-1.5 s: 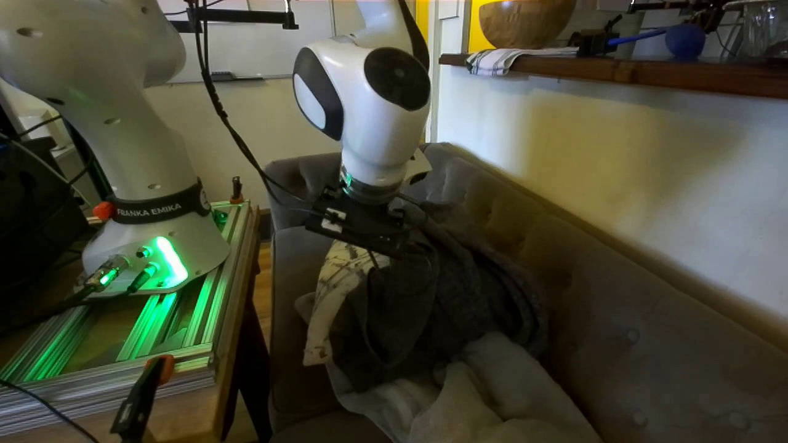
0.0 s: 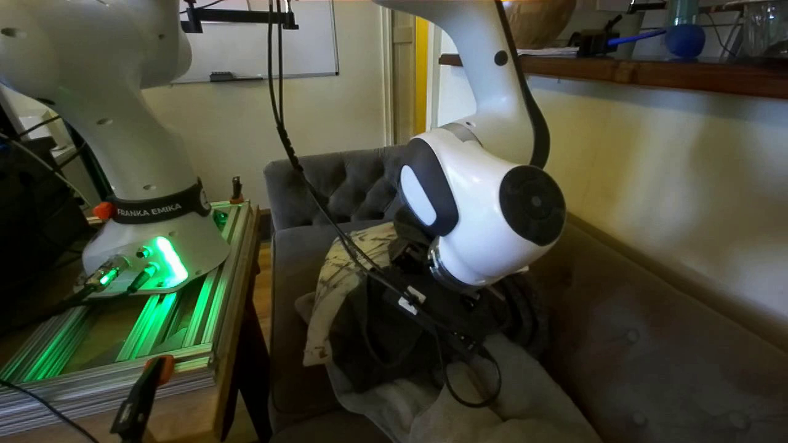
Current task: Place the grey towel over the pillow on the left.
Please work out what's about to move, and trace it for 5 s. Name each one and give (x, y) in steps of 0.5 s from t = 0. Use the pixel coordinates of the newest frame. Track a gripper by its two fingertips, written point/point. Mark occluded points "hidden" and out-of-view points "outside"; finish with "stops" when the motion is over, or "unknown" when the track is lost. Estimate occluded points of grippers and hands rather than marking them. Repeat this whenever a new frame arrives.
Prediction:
gripper: (442, 304)/(403, 277) (434, 299)/(402, 276) (425, 296)/(404, 280) (429, 297)/(409, 282) (431, 297)/(406, 279) (432, 295)/(409, 277) (417, 294)/(393, 276) (405, 291)/(393, 281) (410, 277)/(409, 276) (383, 255)/(381, 254) (373, 249)/(372, 248)

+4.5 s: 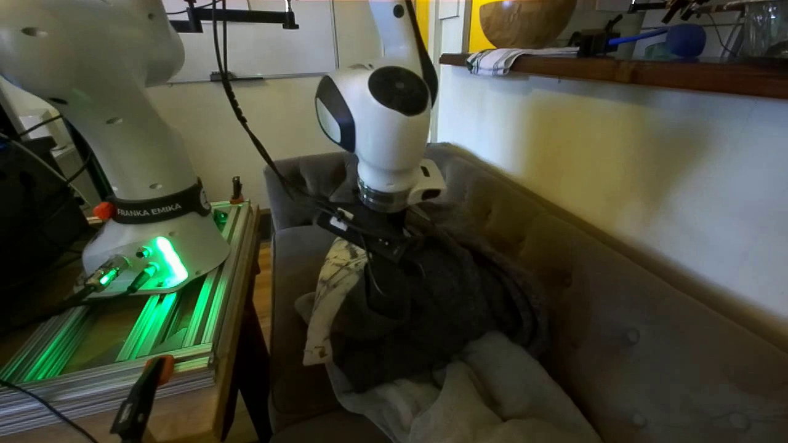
dark grey towel: (433, 299) (433, 299) (432, 295) (426, 284) (421, 273) (419, 272) (418, 271) (420, 275) (424, 285) (427, 292) (427, 292)
gripper: (379, 253)/(378, 252) (374, 249)/(373, 248) (385, 227)/(384, 227) (356, 188)/(355, 188) (332, 171)/(331, 171) (328, 170)/(326, 170) (327, 168)/(326, 168) (321, 165)/(318, 165) (337, 152)/(317, 154) (383, 136)/(346, 141) (411, 124)/(365, 129)

